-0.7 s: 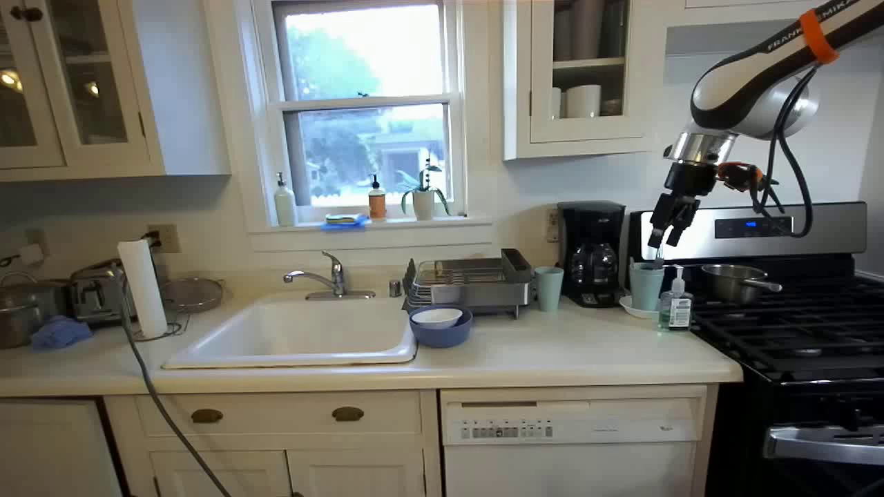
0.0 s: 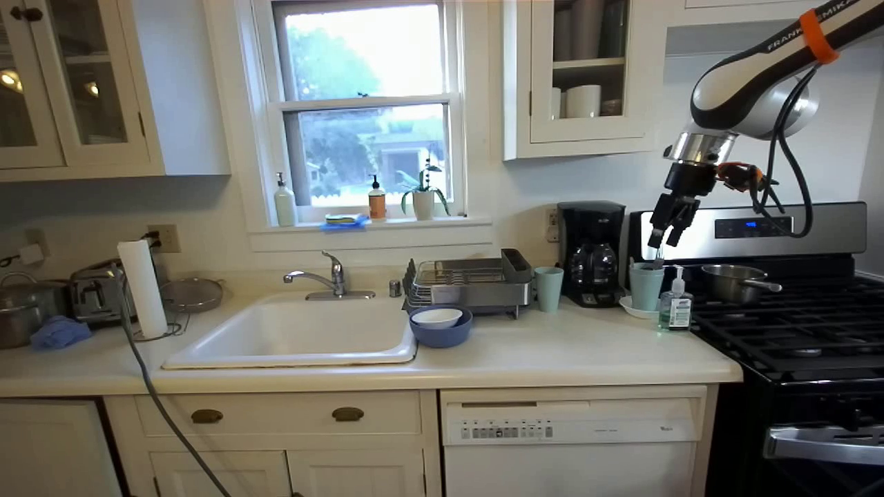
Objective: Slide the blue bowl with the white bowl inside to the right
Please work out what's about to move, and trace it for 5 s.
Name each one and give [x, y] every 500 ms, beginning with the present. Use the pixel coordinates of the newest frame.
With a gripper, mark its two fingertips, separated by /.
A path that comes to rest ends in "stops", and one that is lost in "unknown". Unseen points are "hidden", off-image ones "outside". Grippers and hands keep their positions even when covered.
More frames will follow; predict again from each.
gripper: [671, 246]/[654, 247] [638, 241]/[616, 243] [602, 262]/[565, 264] [574, 285]/[532, 281] [527, 303]/[489, 292] [523, 303]/[486, 291] [513, 312]/[478, 300] [495, 327]/[463, 313] [484, 330]/[464, 321] [471, 325]/[468, 323] [476, 326]/[475, 326]

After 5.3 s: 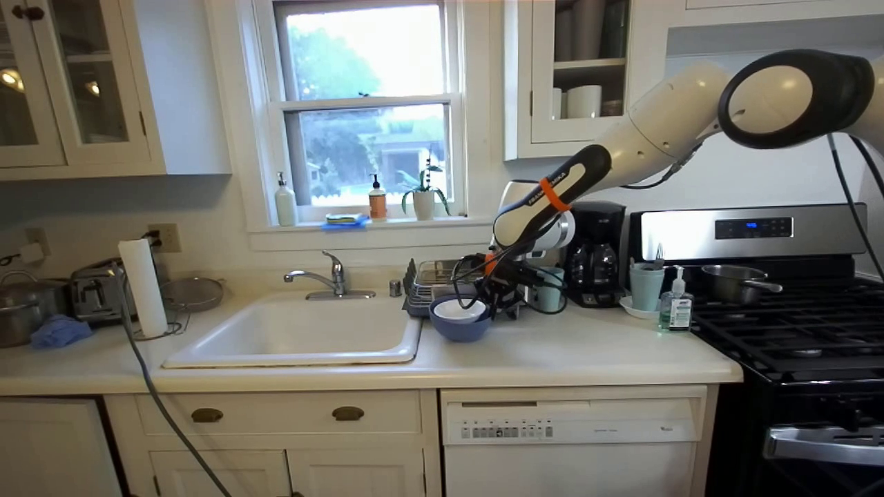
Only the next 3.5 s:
blue bowl: [460, 319] [490, 319] [531, 320] [575, 320] [585, 320] stops
small white bowl: [459, 313] [487, 314] [527, 315] [570, 315] [579, 315] stops
gripper: [492, 317]/[490, 316] [522, 314]/[520, 313] [566, 320]/[564, 319] [608, 324]/[607, 323] [615, 324]/[613, 323] [614, 328]/[612, 327] [607, 322]/[590, 312] [602, 292]/[563, 278]

